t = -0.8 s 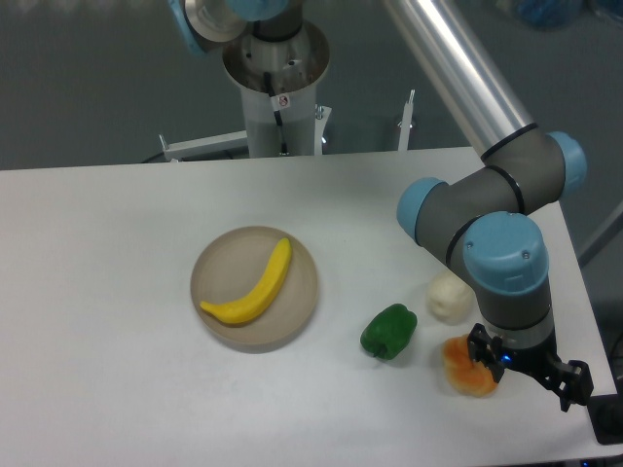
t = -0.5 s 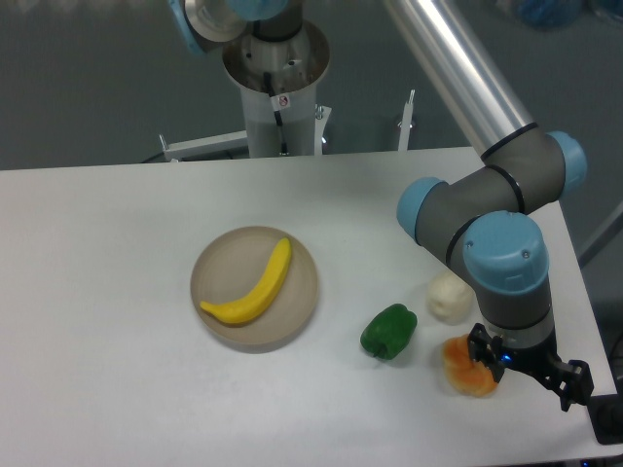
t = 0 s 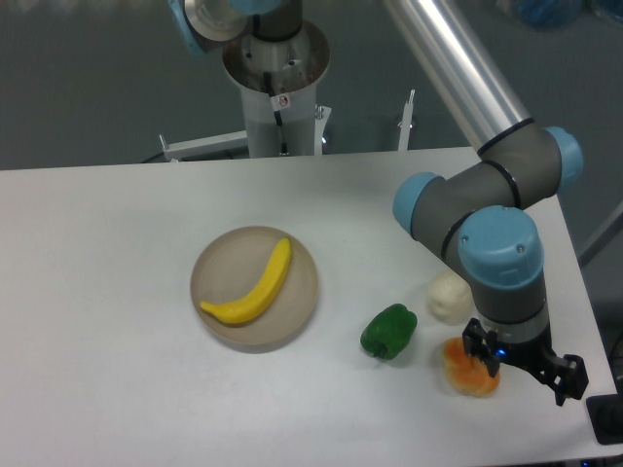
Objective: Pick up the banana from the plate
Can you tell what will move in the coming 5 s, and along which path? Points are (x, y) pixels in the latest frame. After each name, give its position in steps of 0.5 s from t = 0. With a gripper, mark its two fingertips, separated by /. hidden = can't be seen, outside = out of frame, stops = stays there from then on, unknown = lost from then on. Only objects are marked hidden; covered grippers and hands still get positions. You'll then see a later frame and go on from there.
yellow banana: (255, 291) (255, 291) (255, 291) (255, 291) (255, 291) (255, 291) (255, 291) (253, 290) (255, 292) (289, 295) (367, 283)
gripper: (561, 400)/(497, 373) (526, 378)/(463, 354) (454, 312)/(396, 292) (363, 293)/(311, 271) (316, 289)/(269, 268) (292, 286)/(247, 265) (290, 289)/(247, 269) (276, 285)/(259, 277) (276, 287)/(263, 280) (309, 290)/(297, 284) (391, 277)/(378, 271)

